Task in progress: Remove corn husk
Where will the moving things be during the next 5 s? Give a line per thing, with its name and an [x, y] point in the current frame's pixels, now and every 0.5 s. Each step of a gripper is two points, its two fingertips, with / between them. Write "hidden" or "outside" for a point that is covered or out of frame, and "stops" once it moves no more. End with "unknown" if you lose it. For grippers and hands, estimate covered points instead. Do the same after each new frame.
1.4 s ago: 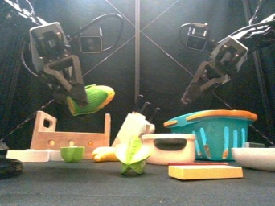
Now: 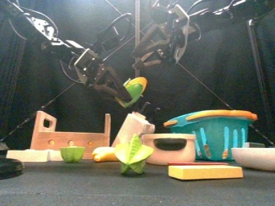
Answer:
toy corn with green husk: [131, 92] [134, 90] [136, 89] [137, 89] [138, 92] [137, 94] [136, 94] [135, 95] stops
left gripper: [129, 101]/[120, 102] [133, 98]/[123, 101] [136, 96]/[125, 99] [136, 96]/[126, 99] [135, 98]/[125, 101] [131, 101]/[122, 103] [131, 101]/[122, 103] stops
right gripper: [133, 55]/[134, 66] [130, 62]/[133, 71] [127, 69]/[133, 77] [129, 73]/[135, 80] [131, 76]/[137, 83] [130, 78]/[136, 84] [130, 79]/[135, 85] [130, 80]/[133, 85] [128, 82]/[130, 86] [126, 83]/[129, 86] [124, 83]/[126, 86]

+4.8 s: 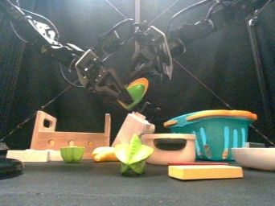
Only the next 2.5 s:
toy corn with green husk: [133, 93] [135, 95] [135, 97] [136, 98] [137, 99] [139, 99]
right gripper: [125, 84]/[128, 86] [121, 83]/[122, 85] [123, 82]/[124, 84] [125, 81]/[126, 84] [127, 80]/[128, 83] [130, 80]/[132, 83]

